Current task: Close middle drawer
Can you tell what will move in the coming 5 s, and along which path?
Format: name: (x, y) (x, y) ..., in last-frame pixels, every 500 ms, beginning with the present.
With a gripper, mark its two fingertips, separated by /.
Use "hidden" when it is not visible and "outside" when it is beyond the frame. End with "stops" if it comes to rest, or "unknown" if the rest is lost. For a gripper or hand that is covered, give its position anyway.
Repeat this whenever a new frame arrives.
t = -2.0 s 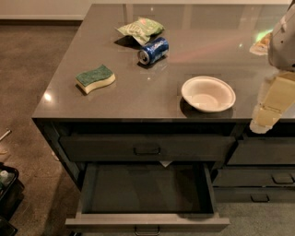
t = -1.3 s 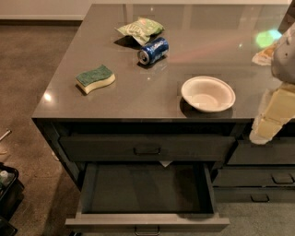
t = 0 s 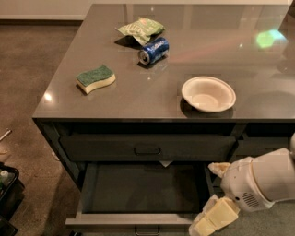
robot gripper: (194, 234)/(210, 167) (190, 218)/(202, 178) (192, 206)/(197, 190) (192, 203)/(194, 199) (187, 209)/(189, 206) (182, 215)/(184, 212) (179, 222)/(181, 218) (177, 228)/(178, 224) (174, 231)/(176, 228) (174, 234)/(175, 232) (174, 234)/(175, 234)

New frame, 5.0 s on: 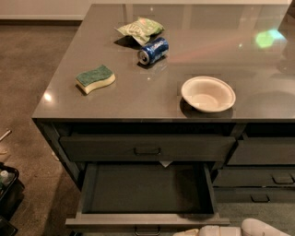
dark gray drawer: (147, 195) (147, 190) (147, 182) (147, 180) (147, 178) (147, 176) (147, 169) (147, 160) stops
robot gripper: (174, 234)/(175, 234) (173, 231)/(174, 227) (173, 223)/(174, 219) (174, 220)/(175, 215) (176, 216)/(176, 212) (168, 209)/(168, 205) (162, 199)/(162, 195) (160, 191)/(161, 187) (160, 190)/(160, 186) (164, 196)/(165, 192) (174, 206)/(174, 202)

